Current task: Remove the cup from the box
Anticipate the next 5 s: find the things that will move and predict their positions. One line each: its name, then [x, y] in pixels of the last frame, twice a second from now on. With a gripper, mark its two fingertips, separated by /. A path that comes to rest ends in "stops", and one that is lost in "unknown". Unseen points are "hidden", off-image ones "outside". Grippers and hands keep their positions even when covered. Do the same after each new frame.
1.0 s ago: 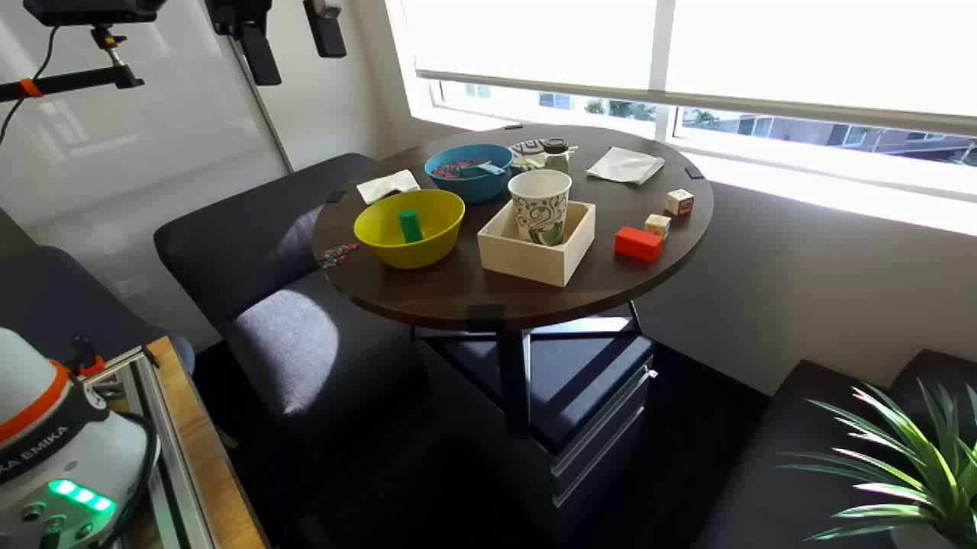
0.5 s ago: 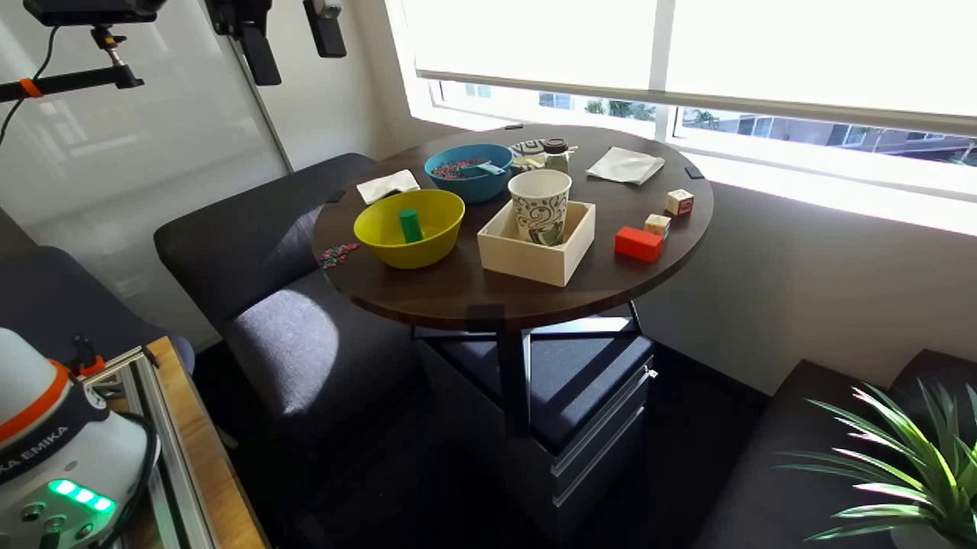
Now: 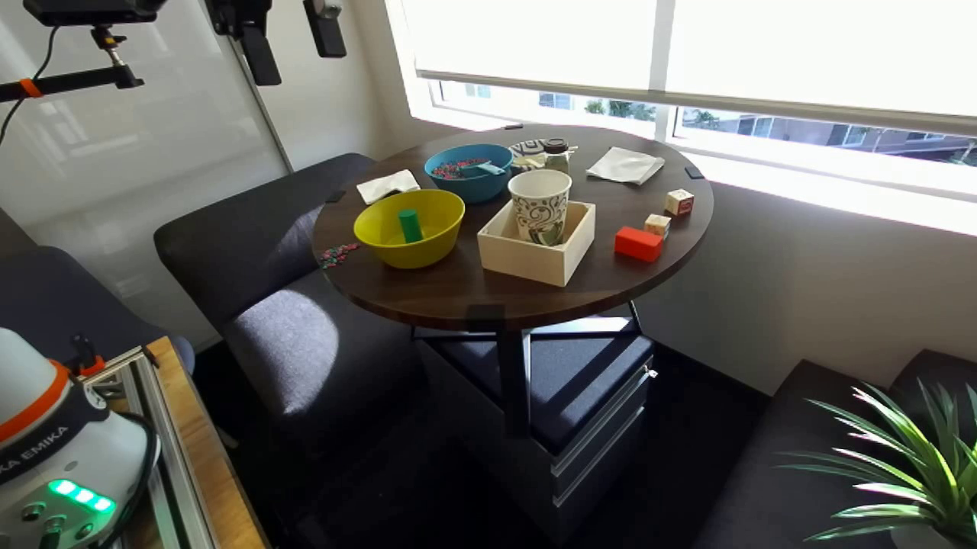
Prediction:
patterned paper cup: [540, 210] [540, 210] [540, 210] [540, 210] [540, 210] [540, 210] [540, 210] [540, 210] [544, 211] [545, 207] [539, 173]
gripper: [332, 57]/[272, 84] [350, 55]/[297, 80] [420, 125]/[385, 127] [424, 130]/[393, 130] [425, 212]/[422, 193] [433, 230]/[439, 206] [468, 217]/[488, 186] [506, 203]/[532, 172] [517, 224]/[535, 203] [527, 220]/[530, 217] [534, 181]/[535, 180]

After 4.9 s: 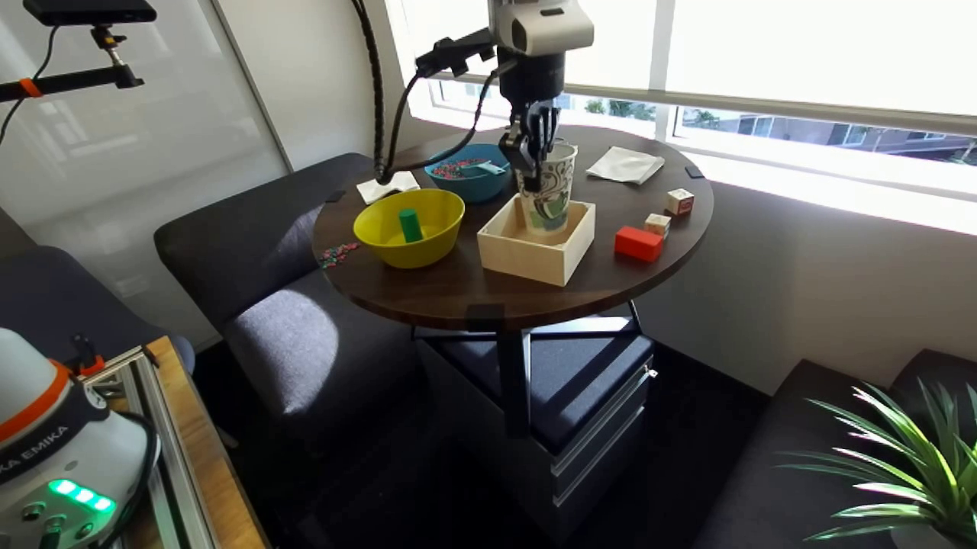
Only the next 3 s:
patterned paper cup: [547, 186] [492, 90] [444, 58] [405, 67] [397, 88] [413, 112] [428, 136]
gripper: [533, 192]/[533, 192] [502, 76]/[502, 76] [426, 54]/[426, 54] [417, 60]/[417, 60] [390, 85]/[389, 85] [419, 118]/[419, 118] [435, 134]/[435, 133]

